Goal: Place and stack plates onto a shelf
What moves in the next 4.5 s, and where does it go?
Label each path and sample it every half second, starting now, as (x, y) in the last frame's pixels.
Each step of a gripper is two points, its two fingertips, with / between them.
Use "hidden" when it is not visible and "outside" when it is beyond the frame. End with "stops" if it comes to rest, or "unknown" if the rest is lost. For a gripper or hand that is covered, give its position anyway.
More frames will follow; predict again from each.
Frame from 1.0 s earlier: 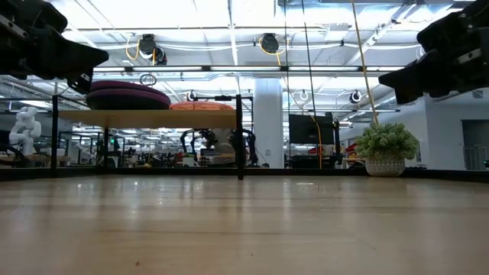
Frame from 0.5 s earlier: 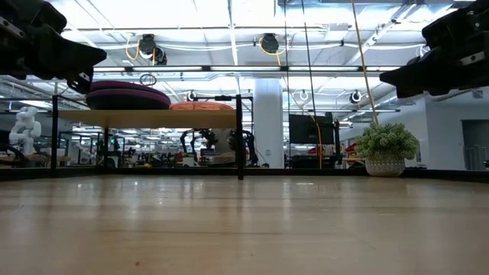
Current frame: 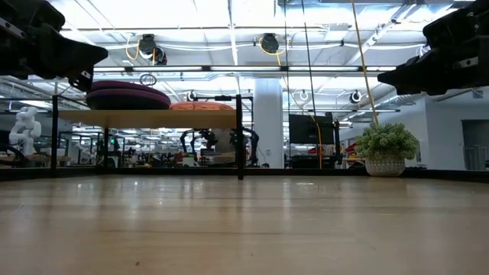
robot's left gripper: (104, 55)/(104, 55) (102, 51)/(102, 51) (109, 50)/(109, 50) (112, 63)/(112, 63) stops

